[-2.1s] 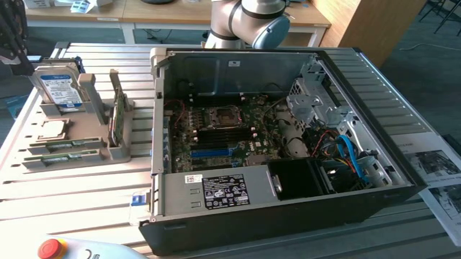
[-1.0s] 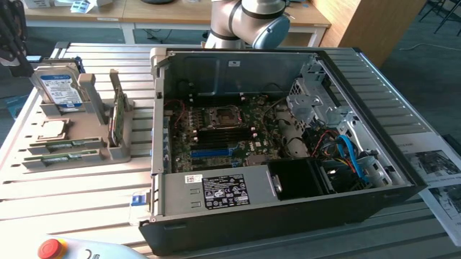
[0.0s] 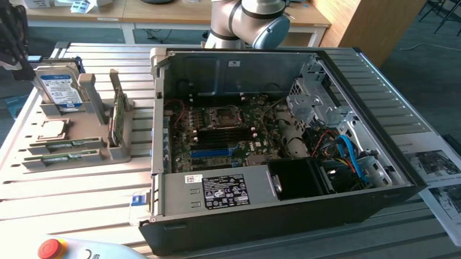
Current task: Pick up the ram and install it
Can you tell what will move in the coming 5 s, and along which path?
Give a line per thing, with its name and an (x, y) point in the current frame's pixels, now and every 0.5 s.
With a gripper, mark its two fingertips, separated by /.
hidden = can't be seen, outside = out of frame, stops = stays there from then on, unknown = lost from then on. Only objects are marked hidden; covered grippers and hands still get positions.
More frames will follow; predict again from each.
gripper: (30, 80)/(29, 81) (31, 83)/(31, 84) (33, 87)/(33, 87) (35, 90)/(35, 90) (36, 93)/(36, 93) (38, 96)/(38, 96) (40, 99)/(40, 99) (42, 102)/(42, 102) stops

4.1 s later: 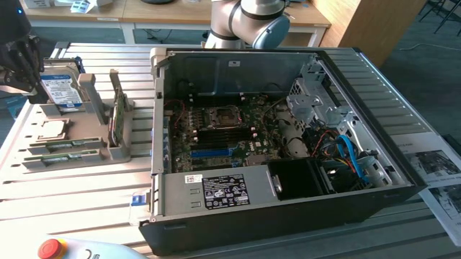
gripper: (42, 103)/(42, 103) (42, 103)/(42, 103) (42, 103)/(42, 103) (44, 100)/(41, 106) (44, 100)/(41, 106) (44, 100)/(41, 106) (44, 101)/(41, 106) (45, 103)/(42, 108) (47, 105)/(44, 111) (51, 112)/(49, 117) (52, 114)/(50, 119)

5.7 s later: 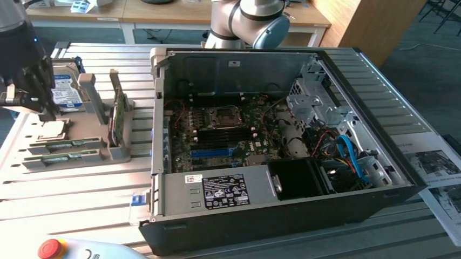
gripper: (53, 115)/(51, 121) (54, 117)/(52, 122) (55, 118)/(53, 124) (56, 120)/(54, 125) (57, 122)/(55, 127) (58, 123)/(56, 128) (59, 125)/(57, 130) (60, 127)/(58, 132) (61, 128)/(59, 133) (62, 130)/(60, 135) (63, 131)/(61, 136)

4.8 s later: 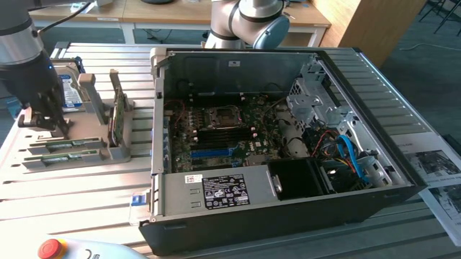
gripper: (63, 131)/(61, 136) (64, 132)/(62, 137) (65, 134)/(63, 139) (66, 135)/(64, 140) (66, 135)/(64, 140) (66, 136)/(64, 141) (65, 137)/(63, 142) stops

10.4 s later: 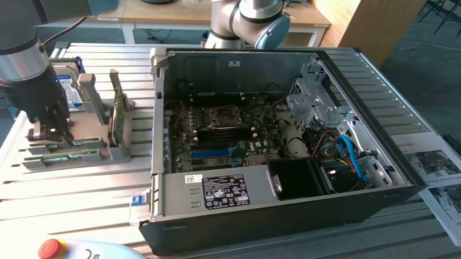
gripper: (68, 141)/(67, 147) (69, 143)/(68, 148) (70, 144)/(69, 150) (71, 146)/(69, 151) (72, 147)/(70, 152) stops

